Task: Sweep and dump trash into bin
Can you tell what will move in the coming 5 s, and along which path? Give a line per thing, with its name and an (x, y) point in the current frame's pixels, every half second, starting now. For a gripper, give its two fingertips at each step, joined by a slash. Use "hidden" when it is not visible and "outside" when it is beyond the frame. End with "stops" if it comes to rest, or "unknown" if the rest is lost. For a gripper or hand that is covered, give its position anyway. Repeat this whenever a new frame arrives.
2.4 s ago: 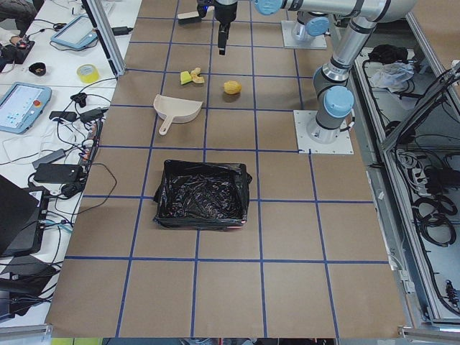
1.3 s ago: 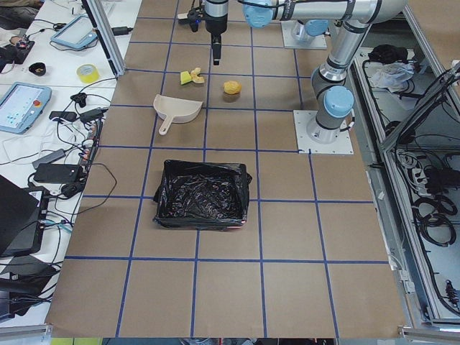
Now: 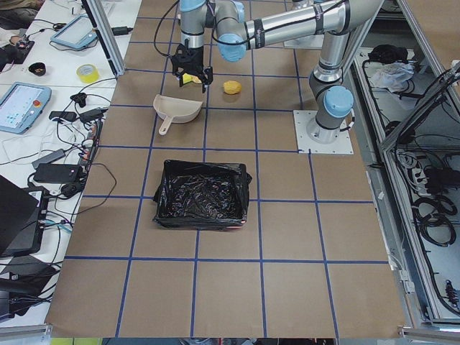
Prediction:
beige dustpan: (177, 111) (177, 111) (177, 111) (177, 111) (177, 111) (174, 111) (171, 111) (173, 105) (179, 98) (185, 98) (191, 98)
robot's left gripper: (203, 93)/(183, 88) (196, 103)/(175, 101) (183, 113)/(162, 111) (176, 122)/(156, 120) (177, 125)/(157, 125) (178, 126)/(159, 126) (173, 127)/(165, 127) (171, 120)/(163, 119) (175, 104)/(169, 103) (182, 108)/(176, 106) (182, 110)/(176, 108)
robot's right gripper: (212, 7)/(205, 1) (217, 12)/(210, 6) (216, 13)/(210, 7) (216, 11)/(212, 8) (216, 11)/(213, 8) (216, 11)/(214, 9) (215, 8)/(214, 6) (215, 10)/(214, 7) (219, 25)/(219, 22) (225, 45)/(226, 42) (227, 61)/(228, 58)

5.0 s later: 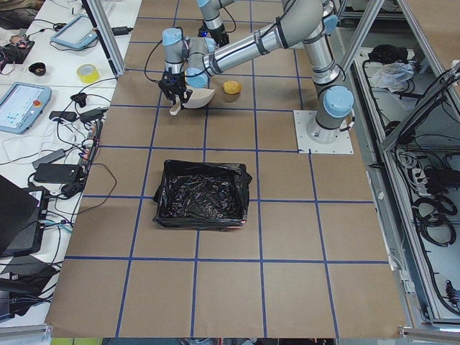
beige dustpan: (192, 98) (191, 98) (191, 98) (191, 98) (191, 98) (191, 98) (191, 98) (190, 98) (188, 98) (193, 107) (204, 118)
hand brush with black bristles: hidden (204, 73) hidden hidden hidden (205, 77) (202, 78) hidden (202, 47) (212, 47) (230, 49)
robot's left gripper: (182, 110)/(176, 109) (181, 110)/(175, 109) (181, 110)/(175, 109) (181, 110)/(174, 109) (181, 110)/(174, 109) (181, 110)/(175, 109) (181, 110)/(175, 109) (181, 110)/(175, 109) (183, 111)/(177, 110) (187, 123)/(180, 122) (205, 137)/(198, 137)
robot's right gripper: (227, 63)/(228, 60) (221, 76)/(222, 73) (217, 83)/(218, 80) (213, 69)/(214, 66) (220, 65)/(222, 62) (223, 76)/(225, 73) (218, 83)/(219, 81) (215, 72)/(216, 70) (219, 52)/(220, 49) (233, 45)/(234, 42) (252, 50)/(254, 47)

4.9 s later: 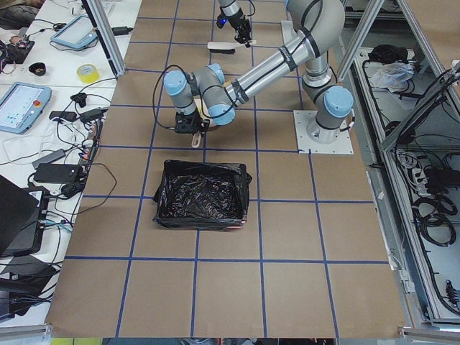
beige dustpan: (202, 118) (211, 116) (217, 115) (221, 113) (226, 111) (225, 110) (224, 110) (224, 110) (217, 108) (211, 107) (204, 105)
hand brush with black bristles: (227, 47) (243, 59) hidden hidden hidden hidden hidden (230, 88) (220, 64) (210, 39) (199, 15)
curved pale yellow peel: hidden hidden hidden hidden (241, 98) (239, 99) (238, 101) (237, 102) (231, 101) (225, 100) (219, 99)
orange-yellow bread roll: hidden hidden hidden hidden (232, 87) (225, 92) (218, 97) (211, 102) (203, 101) (195, 99) (187, 98)
robot's left gripper: (202, 136)/(195, 135) (212, 135)/(205, 135) (216, 129)/(209, 130) (217, 127)/(210, 127) (227, 128)/(220, 127) (227, 128)/(221, 128) (226, 128)/(219, 128) (224, 127)/(218, 127) (223, 123)/(216, 123) (213, 114)/(206, 114) (205, 127)/(197, 126)
robot's right gripper: (248, 48)/(249, 45) (266, 63)/(267, 60) (272, 69)/(274, 66) (269, 77)/(271, 74) (267, 84)/(269, 80) (262, 94)/(264, 91) (258, 101)/(259, 98) (256, 98)/(257, 95) (243, 76)/(245, 73) (229, 39)/(230, 36) (222, 17)/(223, 14)

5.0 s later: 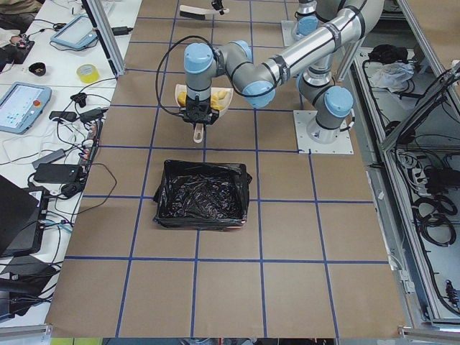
beige dustpan: (203, 105) (209, 138) (214, 174) (204, 189) (188, 197) (172, 201) (159, 192) (154, 186) (156, 182) (158, 179) (162, 177)
yellow sponge: hidden (214, 141) (212, 173) (216, 182) (222, 183) (224, 186) (215, 195) (211, 199) stops
curved pale yellow peel: (218, 99) (224, 134) (226, 171) (219, 189) (211, 200) (208, 208) (220, 208) (225, 208) stops
orange-yellow bread roll: (186, 98) (189, 127) hidden hidden hidden (228, 181) stops
robot's left gripper: (204, 130)/(196, 129) (204, 165)/(194, 162) (197, 202)/(187, 198) (179, 221)/(170, 215) (159, 217)/(152, 210) (142, 202)/(136, 193) (129, 181)/(125, 172) (122, 165)/(119, 156) (130, 150)/(128, 143) (136, 157)/(133, 149) (141, 157)/(137, 150)
robot's right gripper: (222, 16)/(223, 13) (219, 10)/(220, 7) (218, 11)/(218, 9) (219, 14)/(219, 12) (220, 16)/(220, 14) (216, 16)/(217, 11) (212, 1)/outside outside outside outside outside

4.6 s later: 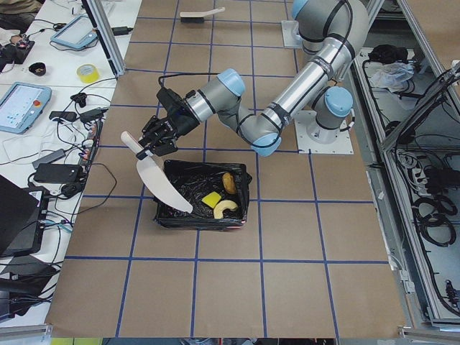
beige dustpan: (159, 178) (162, 177) (167, 163) (173, 141) (175, 123) (171, 111) (168, 99) (169, 101) (171, 105) (174, 107) (176, 109)
robot's left gripper: (137, 158)/(134, 150) (142, 158)/(138, 150) (139, 157)/(134, 149) (147, 145)/(140, 139) (155, 129)/(147, 124) (158, 117)/(150, 113) (163, 117)/(155, 115) (168, 117)/(161, 116) (173, 124)/(166, 123) (174, 126)/(167, 125) (175, 127)/(168, 127)

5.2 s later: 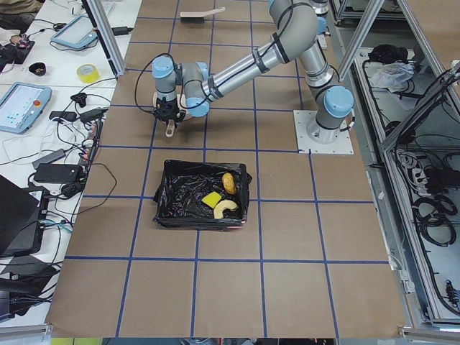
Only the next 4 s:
robot's left gripper: (176, 127)/(169, 127) (176, 127)/(169, 126) (177, 125)/(166, 124) (176, 116)/(166, 113) (179, 100)/(169, 88) (198, 88)/(190, 73) (210, 65)/(205, 50) (220, 54)/(220, 39) (221, 54)/(222, 40)

